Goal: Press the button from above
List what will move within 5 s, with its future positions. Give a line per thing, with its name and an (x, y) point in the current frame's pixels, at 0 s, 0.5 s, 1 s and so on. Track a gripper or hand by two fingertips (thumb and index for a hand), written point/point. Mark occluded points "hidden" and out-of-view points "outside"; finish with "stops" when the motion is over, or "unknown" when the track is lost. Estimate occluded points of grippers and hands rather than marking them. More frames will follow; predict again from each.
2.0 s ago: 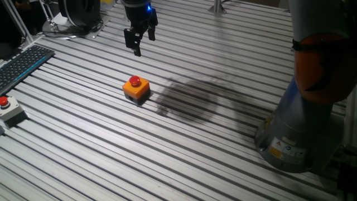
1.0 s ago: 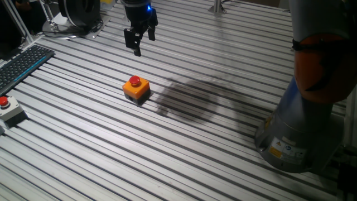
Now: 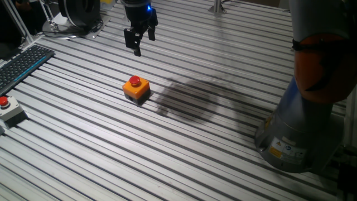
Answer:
gripper: (138, 54)/(152, 40) (142, 54)/(150, 44) (145, 52)/(148, 47) stops

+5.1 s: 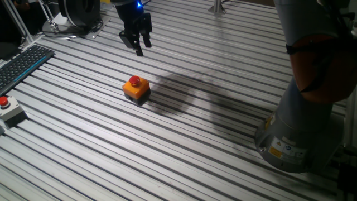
gripper: (141, 54)/(148, 47) (140, 55)/(149, 46) (143, 53)/(146, 50) (144, 53)/(145, 51) (143, 53)/(146, 50) (139, 56)/(148, 47) (141, 54)/(145, 50) (143, 52)/(143, 52) (140, 52)/(140, 52) (139, 52)/(139, 52) (135, 55)/(135, 55)

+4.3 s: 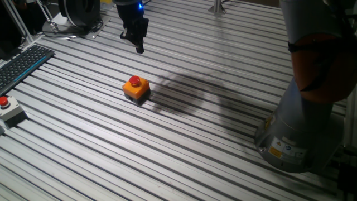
gripper: (140, 52)/(140, 52) (137, 52)/(137, 52) (135, 57)/(135, 57) (135, 66)/(135, 66) (136, 69)/(136, 69) (137, 70)/(137, 70) (137, 70)/(137, 70) (137, 70)/(137, 70) (135, 72)/(135, 72) (132, 76)/(132, 76) (133, 79)/(133, 79)

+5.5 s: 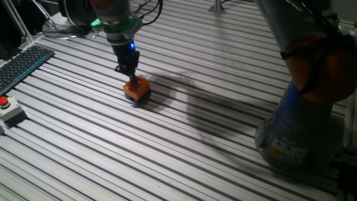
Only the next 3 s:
human hand: outside outside outside outside outside (6, 51)/(14, 56) (23, 46)/(35, 51)
gripper: (135, 81)/(135, 81) (135, 74)/(135, 74) (135, 73)/(135, 73) stops

